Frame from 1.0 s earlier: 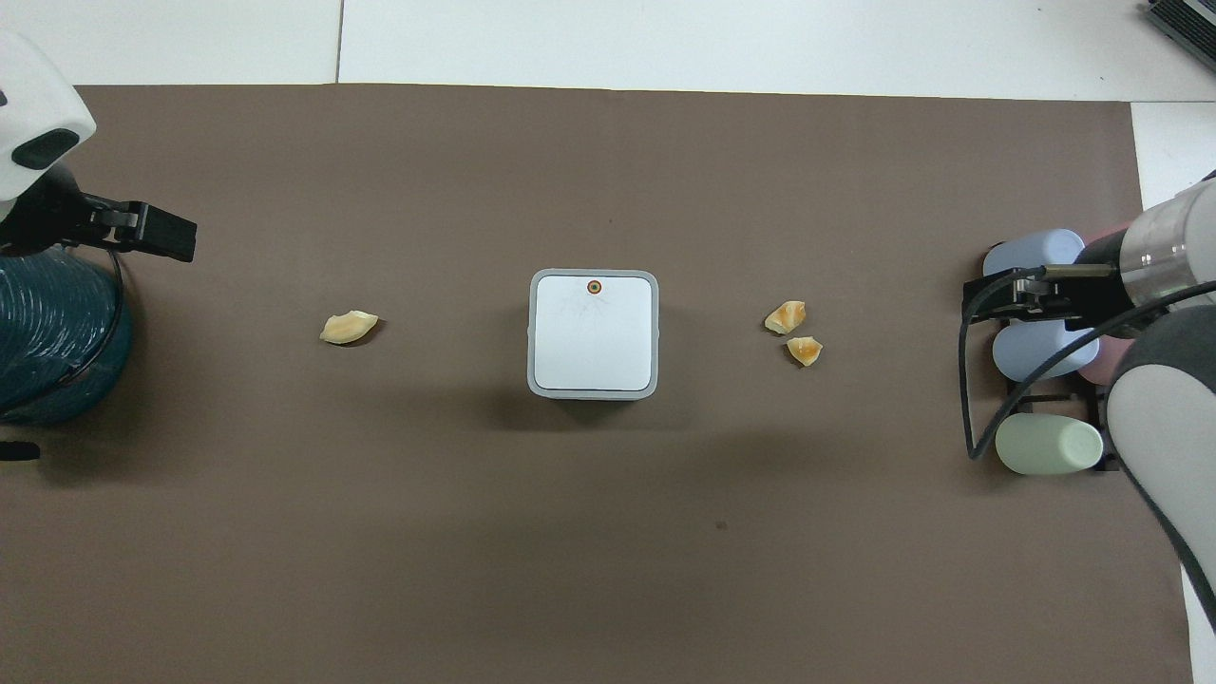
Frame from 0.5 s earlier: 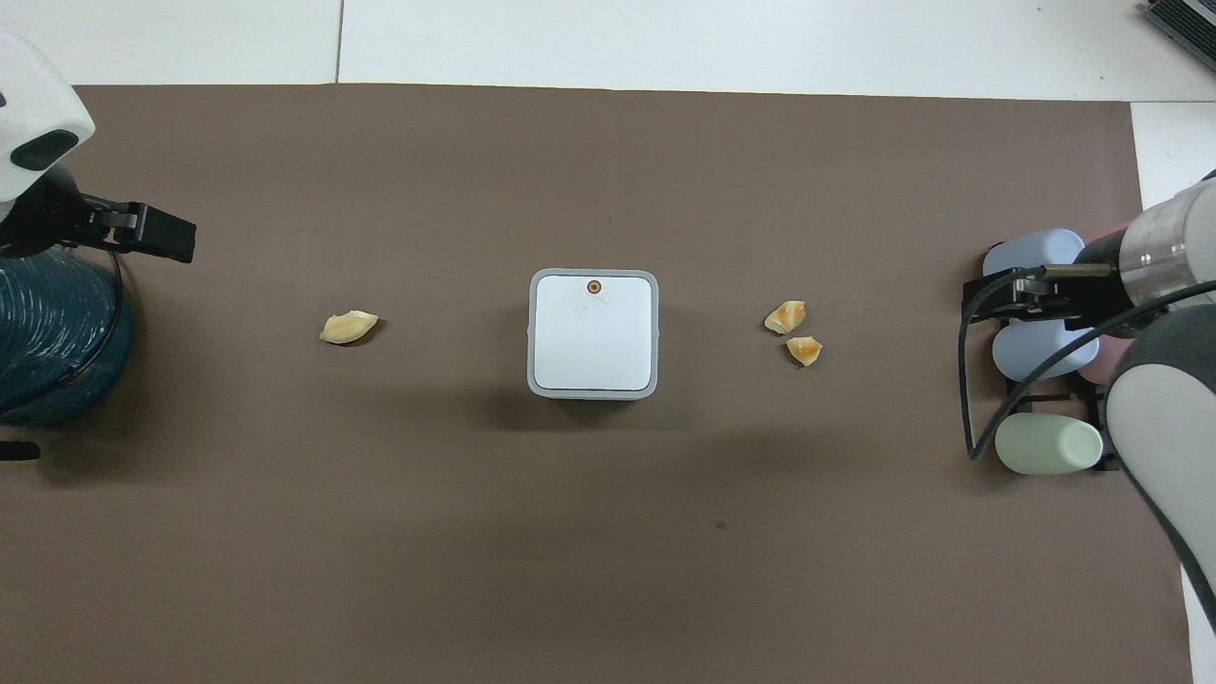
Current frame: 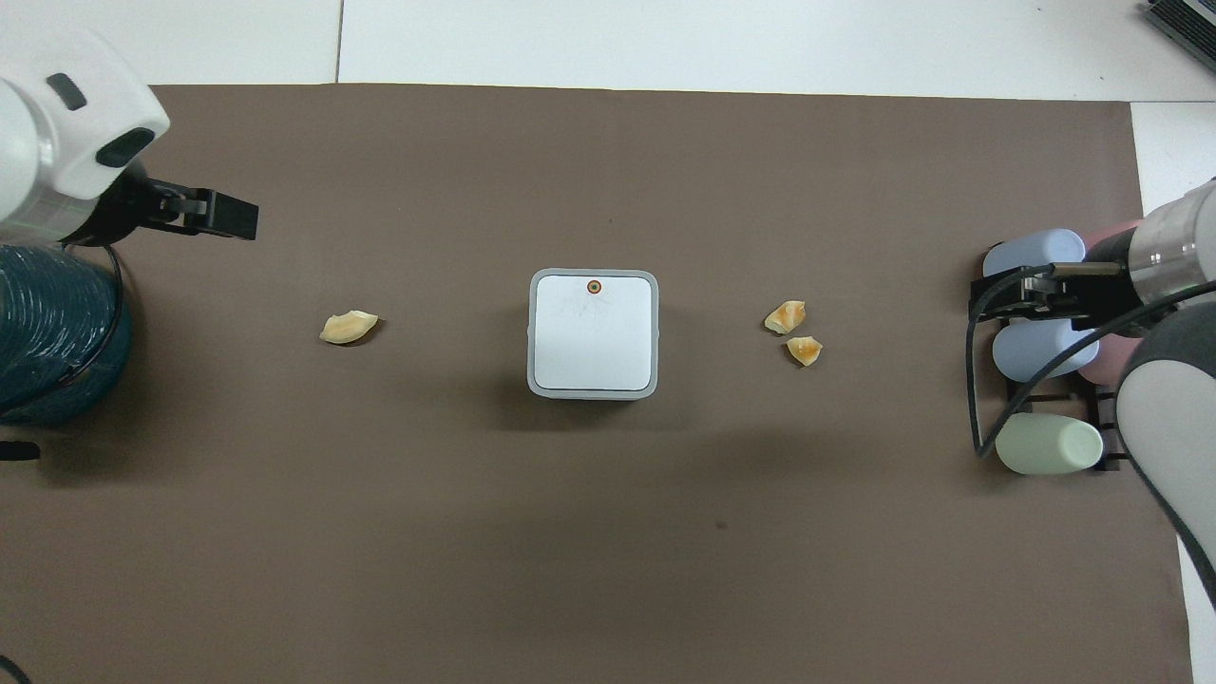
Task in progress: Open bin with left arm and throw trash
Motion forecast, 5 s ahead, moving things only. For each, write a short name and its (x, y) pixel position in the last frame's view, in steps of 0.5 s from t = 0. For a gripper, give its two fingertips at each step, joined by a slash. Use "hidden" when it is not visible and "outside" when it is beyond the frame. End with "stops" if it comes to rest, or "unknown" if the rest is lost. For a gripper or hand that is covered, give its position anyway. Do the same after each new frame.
white bin lid: (593, 332) (593, 332) (593, 332) (593, 332) (593, 332) (593, 335) (593, 363) (593, 374) stops
small orange peel piece: (804, 350) (804, 350) (804, 350) (804, 350) (804, 350) (804, 350) (798, 327) (737, 283) (638, 276) hidden (602, 342)
robot's left gripper: (241, 224)/(135, 210) (385, 237)/(354, 237) (547, 253)/(542, 254) (573, 265)/(568, 265) (596, 306)/(591, 306) (596, 296)/(585, 296) (456, 196)/(425, 200) (384, 223)/(329, 221) (366, 274)/(296, 259) (383, 311)/(321, 288) (383, 325)/(347, 309)
robot's right gripper: (1074, 318)/(978, 311) (1090, 319)/(994, 309) (1011, 314)/(924, 311) (900, 309)/(828, 312) (835, 328)/(770, 337) (823, 346)/(786, 358) (804, 338)/(798, 339) (737, 299)/(733, 300) (632, 290)/(627, 291) (632, 300)/(594, 303) (647, 297)/(582, 302)

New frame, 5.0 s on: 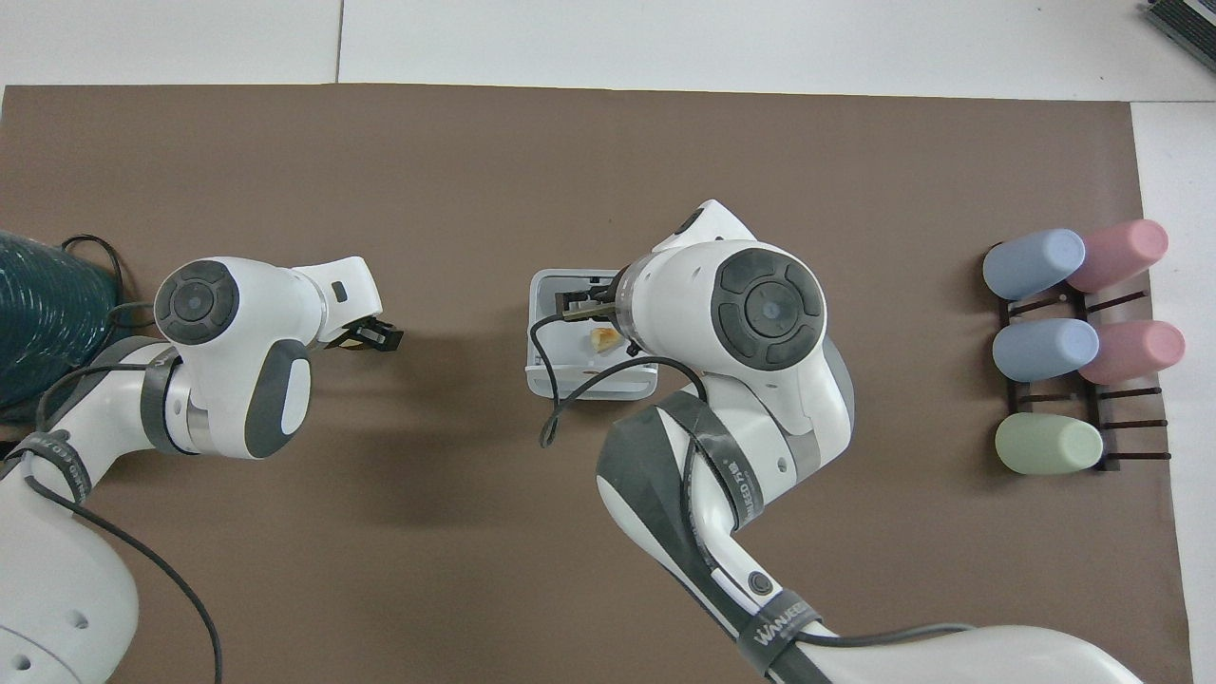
pale yellow peel piece: (348, 334) (350, 326) (401, 301) (536, 334) hidden (602, 384) stops
small orange peel piece: (604, 340) (583, 352) (581, 352) (581, 352) hidden hidden (555, 331) stops
orange peel piece: hidden hidden (785, 315) (785, 315) (783, 307) (807, 260) (780, 236) (657, 249) hidden (562, 359) (562, 359)
robot's left gripper: (385, 326)/(345, 308) (365, 304)/(361, 302) (416, 265)/(412, 264) (556, 299)/(551, 298) (611, 314)/(592, 310) (640, 279)/(559, 275) (472, 210)/(385, 214) (255, 206)/(159, 195) (216, 248)/(113, 233) stops
robot's right gripper: (647, 297)/(582, 302) (734, 262)/(668, 266) (815, 277)/(749, 274) (811, 327)/(758, 324) (782, 317)/(773, 316) (803, 271)/(795, 270) (787, 248)/(779, 248) (634, 274)/(625, 273) (622, 306)/(578, 307) (695, 295)/(615, 297) (907, 265)/(814, 254)

